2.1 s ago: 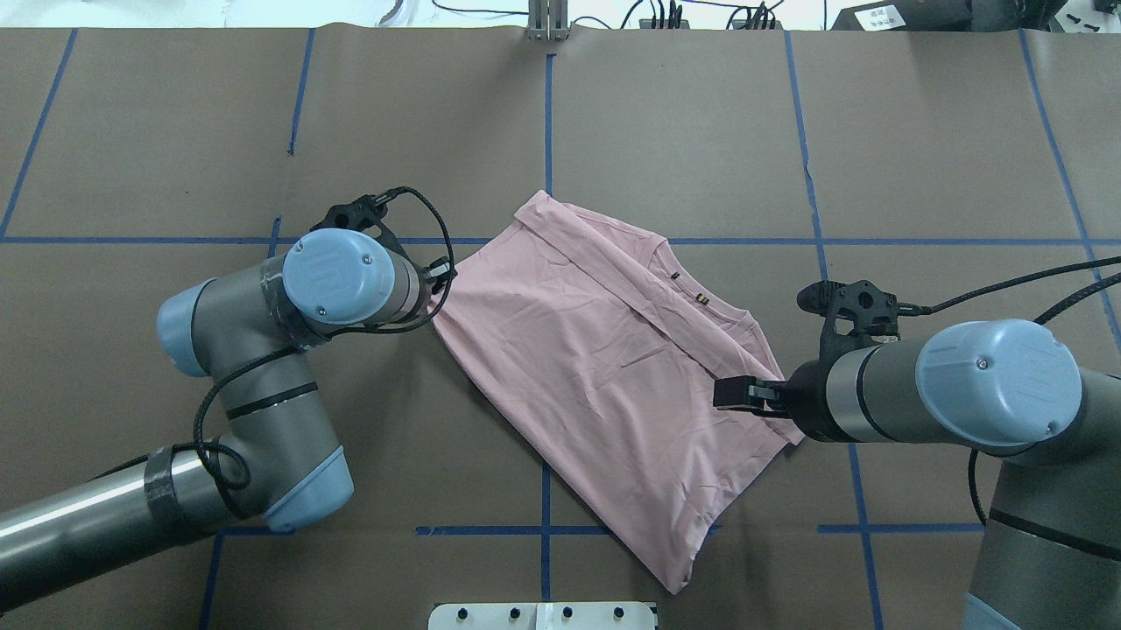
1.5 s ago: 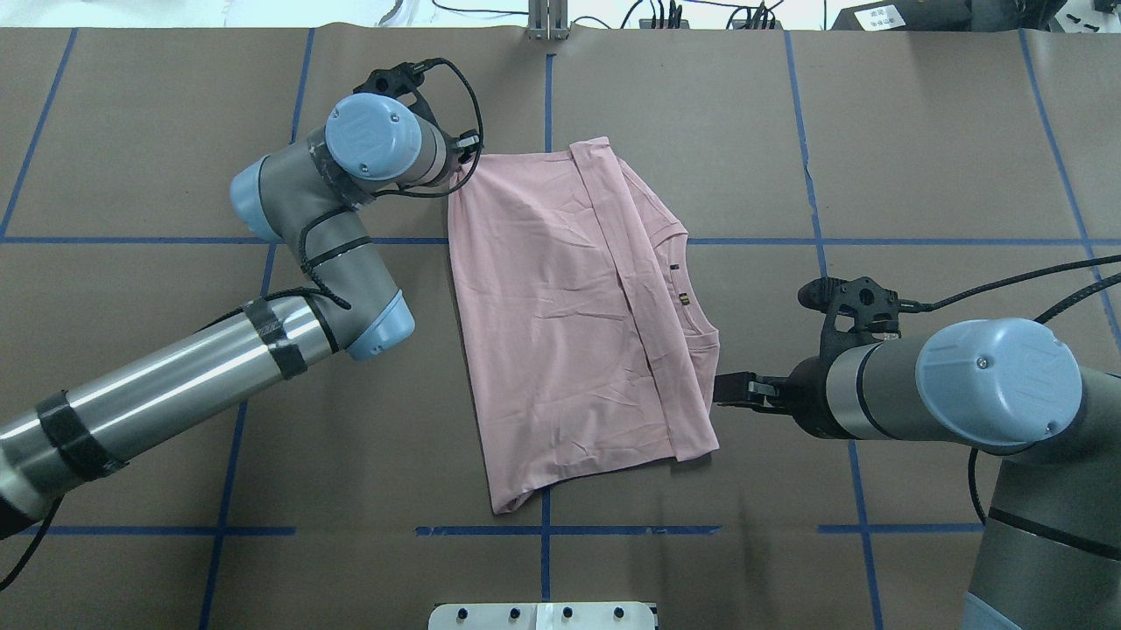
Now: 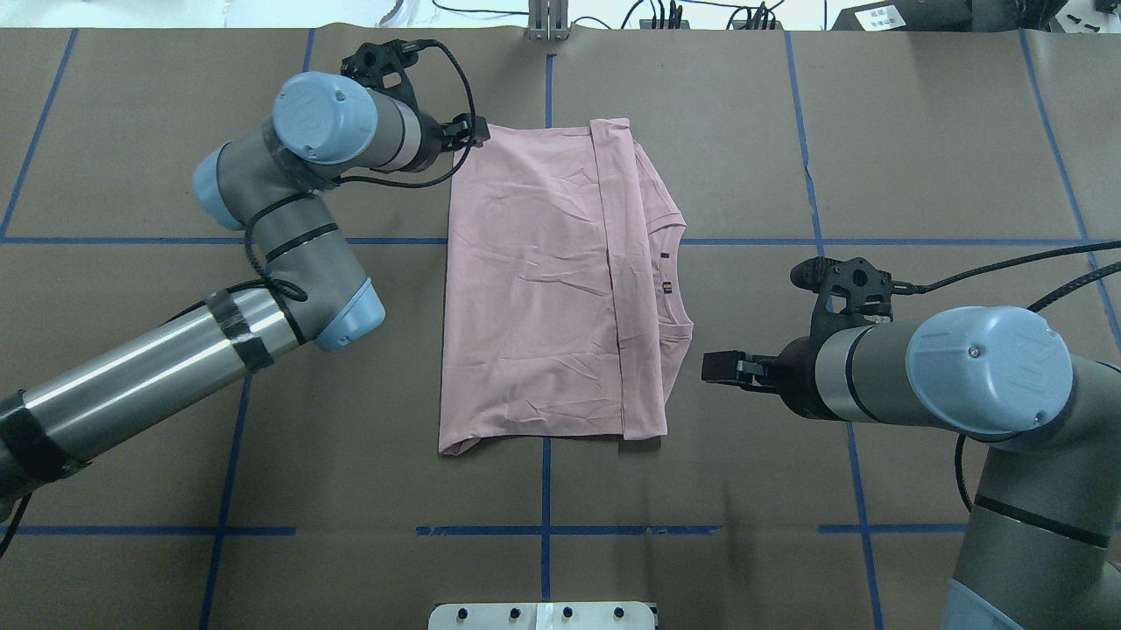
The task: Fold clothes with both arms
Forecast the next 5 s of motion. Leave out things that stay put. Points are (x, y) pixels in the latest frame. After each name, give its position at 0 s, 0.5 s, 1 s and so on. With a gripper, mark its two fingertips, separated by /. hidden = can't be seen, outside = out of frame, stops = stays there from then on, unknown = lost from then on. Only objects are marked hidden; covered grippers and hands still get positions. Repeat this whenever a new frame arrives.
robot's left gripper: (421, 162)/(476, 143) (408, 288)/(466, 254) (430, 427)/(484, 384) (426, 452)/(479, 409) (424, 457)/(476, 415) (435, 449)/(469, 423) (448, 444)/(465, 431) (457, 438)/(460, 437) stops
robot's right gripper: (711, 373)/(782, 386) (711, 371)/(782, 384) (711, 371)/(782, 384) (713, 369)/(783, 382) (714, 365)/(784, 379) (715, 361)/(786, 375) (717, 359)/(787, 373) (717, 359)/(787, 374) (665, 343)/(728, 375) (631, 365)/(689, 400) (627, 390)/(685, 422)

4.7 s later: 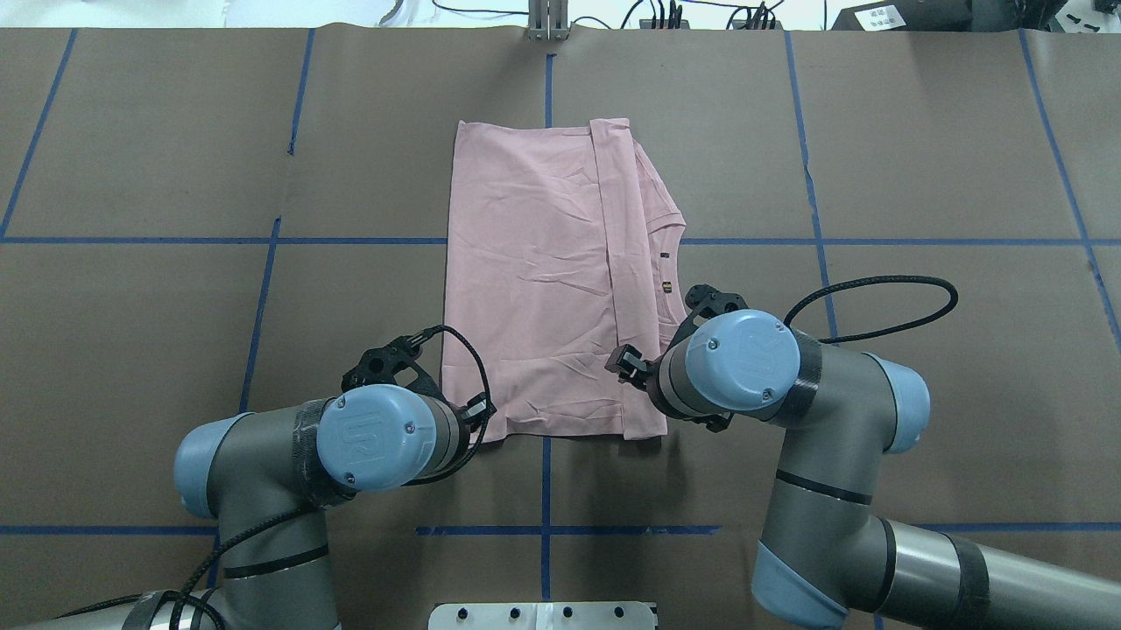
pink shirt: (557, 283) (557, 283) (557, 283) (557, 283) (557, 283) (557, 284) (550, 310) (543, 335) (536, 360) (540, 320) (540, 306)
robot's left gripper: (461, 433)/(463, 431) (463, 432)/(465, 431) (461, 433)/(463, 432) (460, 433)/(463, 432) (461, 433)/(463, 432) (462, 433)/(464, 432) (459, 441)/(462, 439) (461, 507)/(464, 506) (453, 511)/(455, 510) (449, 387)/(451, 385) (444, 326)/(446, 325)
robot's right gripper: (626, 378)/(684, 411) (628, 394)/(686, 425) (626, 397)/(681, 427) (632, 402)/(669, 422) (637, 408)/(643, 411) (635, 406)/(639, 408) (639, 404)/(643, 406) (648, 438)/(652, 441) (633, 445)/(638, 447) (608, 338)/(612, 340) (599, 286)/(603, 288)

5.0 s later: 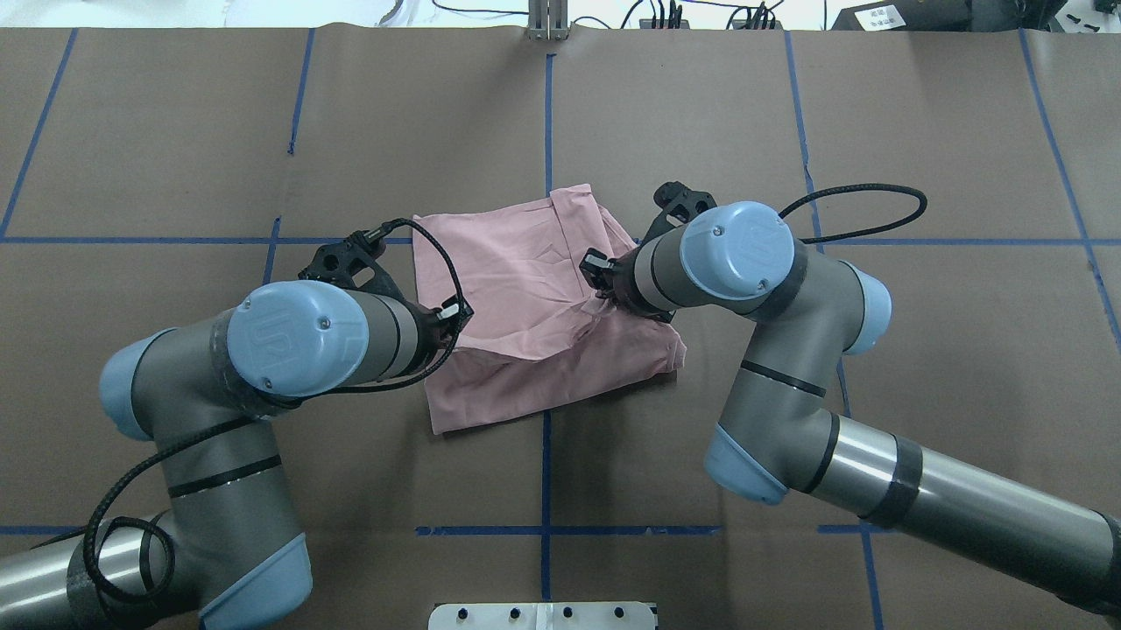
pink shirt: (541, 308) (529, 281) stops
robot's left gripper: (446, 333)/(448, 332) (416, 207)/(427, 201) (365, 161)/(417, 134) (297, 118)/(356, 98) (57, 55)/(129, 61) outside outside outside outside outside outside
robot's right gripper: (601, 291)/(604, 294) (564, 192)/(570, 196) (589, 109)/(632, 141) (693, 37)/(751, 64) (985, 7)/outside outside outside outside outside stops

